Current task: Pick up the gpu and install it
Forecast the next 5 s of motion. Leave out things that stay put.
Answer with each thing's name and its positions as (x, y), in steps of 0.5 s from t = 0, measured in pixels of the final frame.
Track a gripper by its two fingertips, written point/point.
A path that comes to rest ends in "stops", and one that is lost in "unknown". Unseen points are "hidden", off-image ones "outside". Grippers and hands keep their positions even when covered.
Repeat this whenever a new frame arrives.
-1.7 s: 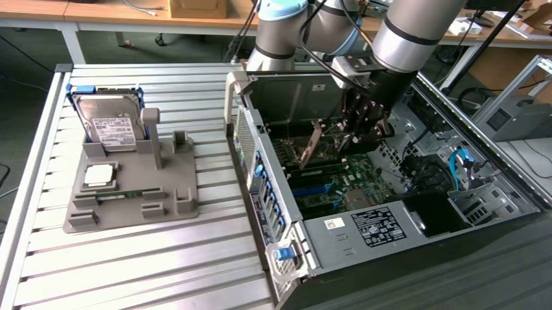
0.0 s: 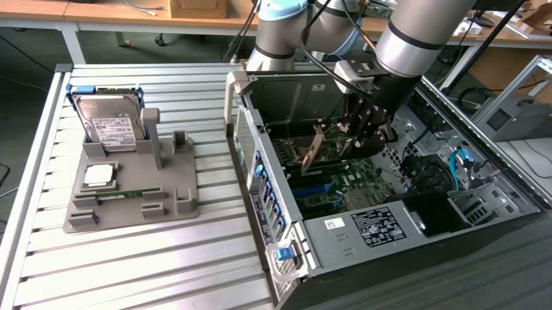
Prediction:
graphics card with metal bracket: (350, 145) (351, 146) (351, 147) (352, 149) (353, 150) (353, 151) (354, 152) (354, 153) (356, 155) stops
gripper: (348, 143)/(352, 150) (348, 144)/(352, 151) (349, 146)/(353, 153) (349, 147)/(353, 155) (350, 149)/(354, 156) (350, 150)/(354, 157) (351, 151)/(355, 158) (351, 152)/(355, 160) (352, 154)/(356, 161) stops

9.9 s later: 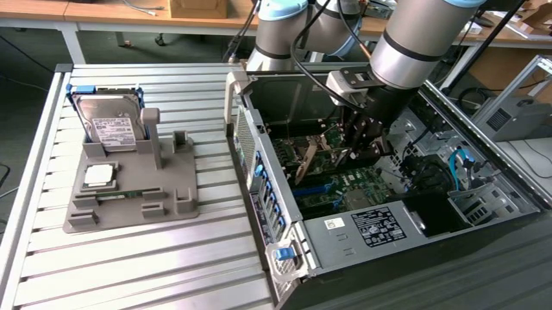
graphics card with metal bracket: (347, 154) (345, 154) (343, 155) (341, 155) (339, 155) (337, 155) (336, 155) stops
gripper: (343, 154)/(347, 161) (342, 154)/(346, 162) (339, 154)/(343, 162) (338, 155)/(342, 162) (336, 155)/(340, 163) (335, 155)/(338, 163) (333, 156)/(337, 164) stops

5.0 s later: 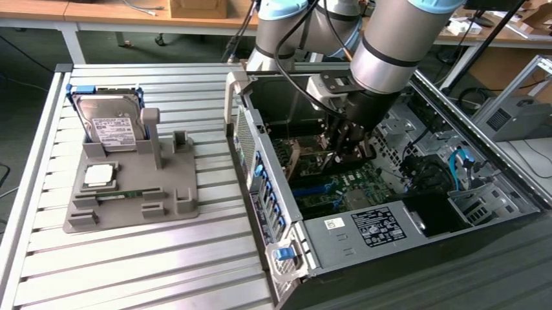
graphics card with metal bracket: (332, 157) (331, 158) (331, 158) (329, 159) (328, 159) (326, 161) (324, 161) (322, 162) (321, 163) stops
gripper: (329, 157)/(333, 165) (329, 158)/(332, 165) (328, 158)/(331, 166) (327, 159)/(330, 167) (325, 160)/(329, 167) (324, 160)/(328, 168) (322, 161)/(325, 169) (321, 162)/(324, 170) stops

